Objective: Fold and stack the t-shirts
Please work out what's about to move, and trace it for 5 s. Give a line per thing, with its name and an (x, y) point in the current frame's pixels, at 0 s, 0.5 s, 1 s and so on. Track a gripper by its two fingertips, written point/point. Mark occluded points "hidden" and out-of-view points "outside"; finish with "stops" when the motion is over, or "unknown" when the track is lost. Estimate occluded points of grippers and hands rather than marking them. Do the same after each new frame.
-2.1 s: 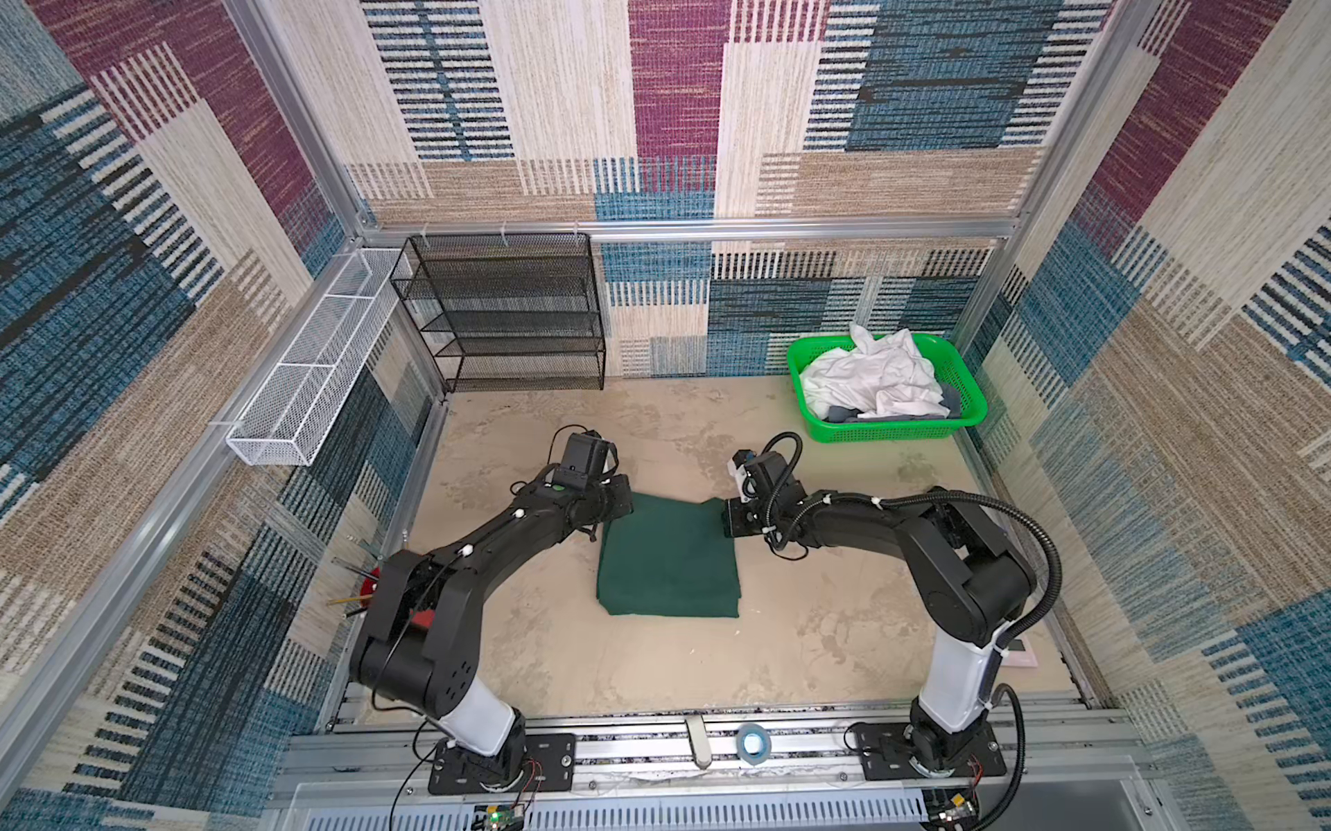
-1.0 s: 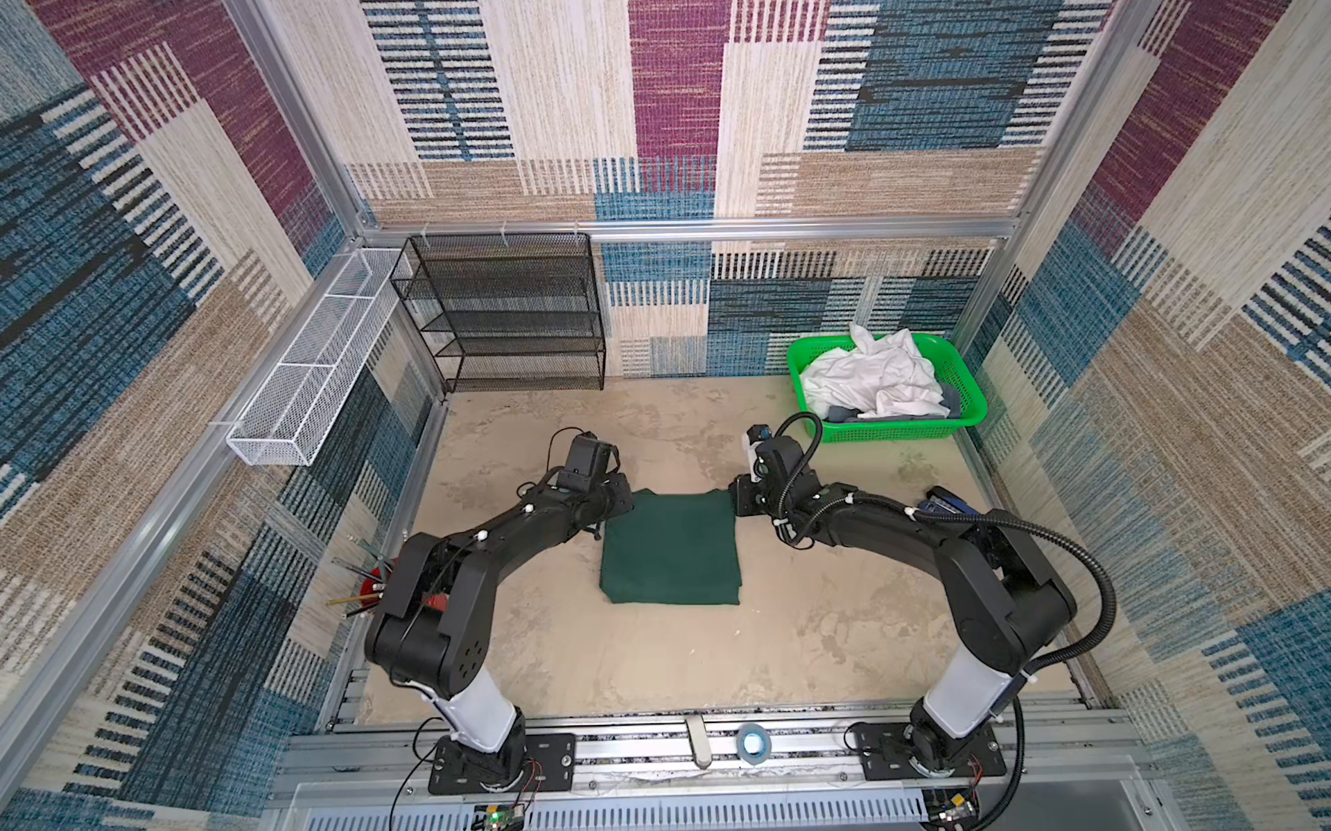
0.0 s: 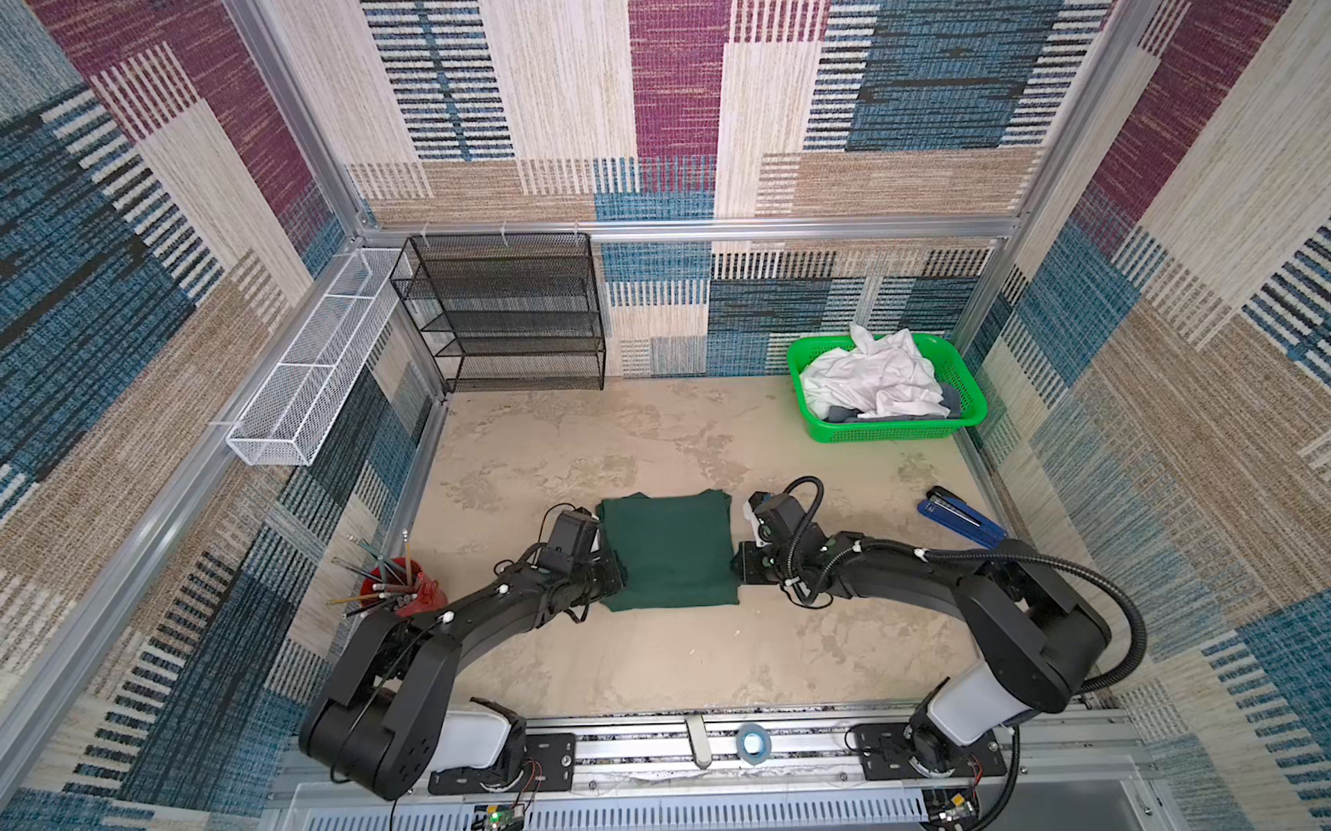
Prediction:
left gripper: (622, 586)/(622, 571) (641, 592)/(643, 578) (628, 607)/(628, 592) (614, 612)/(612, 595) (609, 600)/(607, 582) (617, 563)/(616, 545) (624, 548)/(624, 532) (631, 559)/(631, 543) (637, 550)/(638, 534) (643, 528)/(649, 513) (638, 505)/(649, 494)
right gripper: (736, 573)/(736, 557) (720, 584)/(722, 571) (722, 588)/(724, 573) (733, 588)/(734, 573) (740, 574)/(740, 559) (737, 540)/(737, 524) (731, 532)/(732, 517) (725, 552)/(727, 540) (728, 556)/(725, 540) (730, 561)/(713, 536) (732, 569)/(705, 536)

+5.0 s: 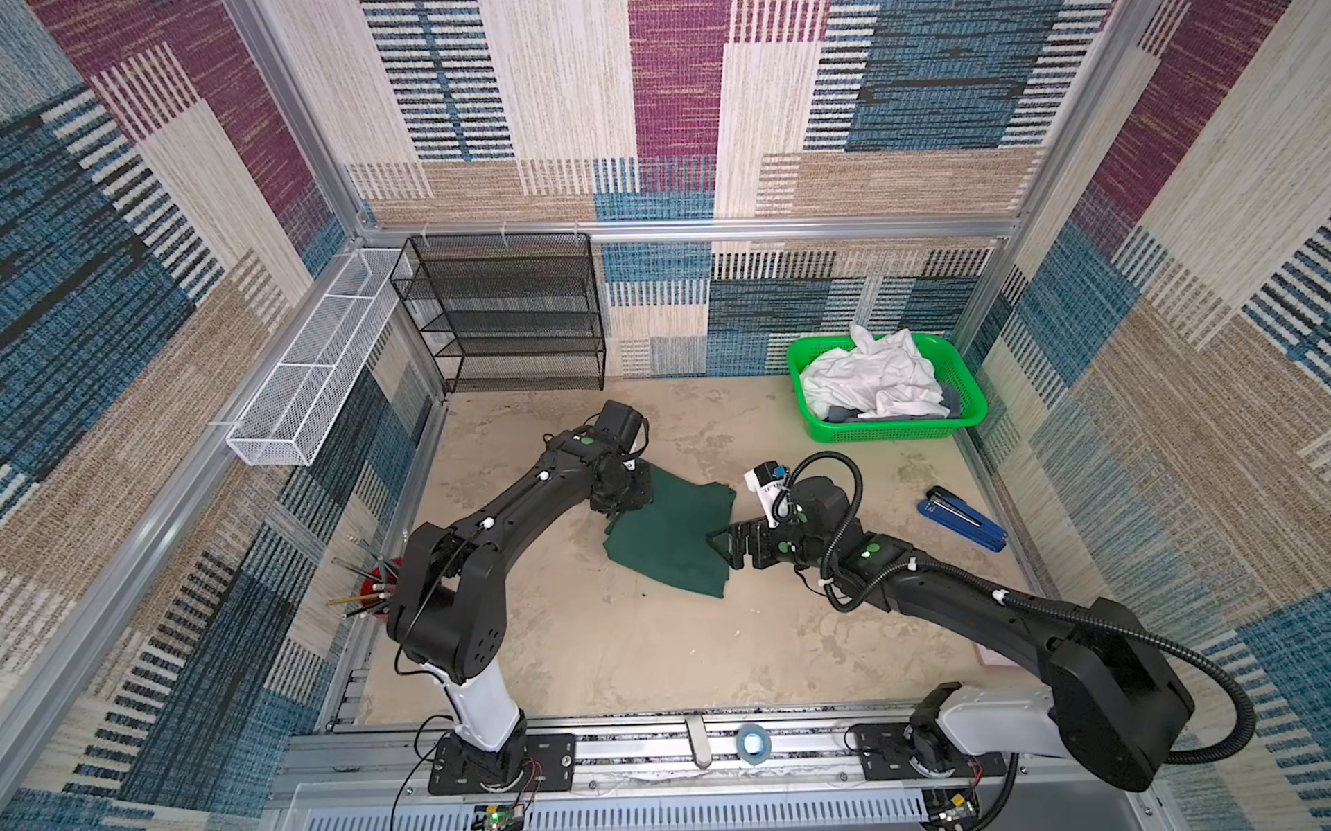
folded dark green t-shirt: (672, 530) (646, 483) (597, 459) (565, 455) (551, 458) (545, 462) (540, 466) stops
left gripper: (638, 505)/(649, 494) (622, 455)/(633, 444) (574, 433)/(585, 423) (539, 432)/(549, 421) (516, 439)/(526, 427) (506, 448)/(516, 434) (500, 456)/(509, 442) (499, 462)/(506, 447) (502, 459)/(508, 445) (497, 452)/(504, 440) (516, 465)/(517, 448)

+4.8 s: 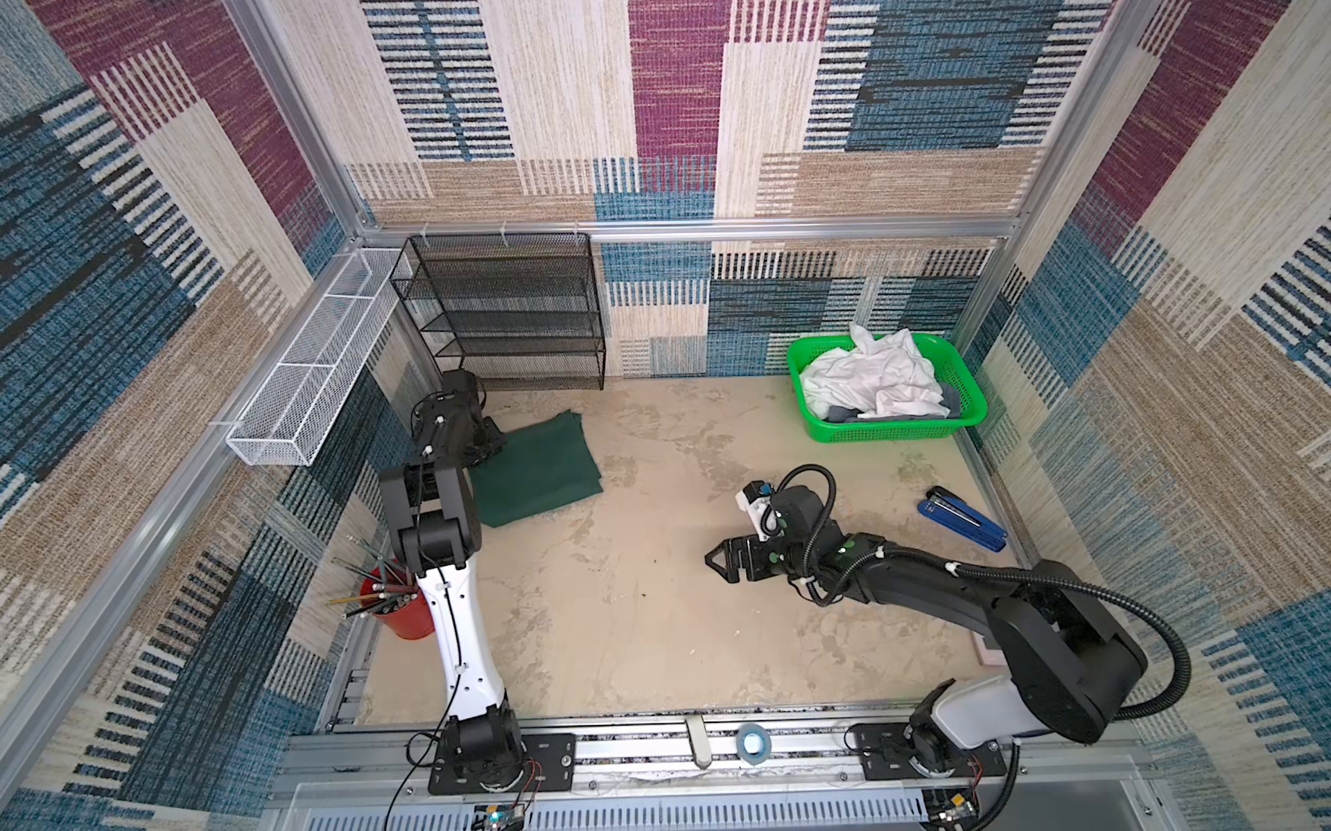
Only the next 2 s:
left gripper: (495, 451)/(501, 438) (548, 486)/(540, 462) (576, 508)/(549, 483) (567, 511)/(514, 500) (557, 513)/(478, 517)
right gripper: (728, 584)/(703, 557) (757, 560)/(737, 527) (788, 545)/(776, 507) (823, 542)/(822, 501) (859, 538)/(869, 494)

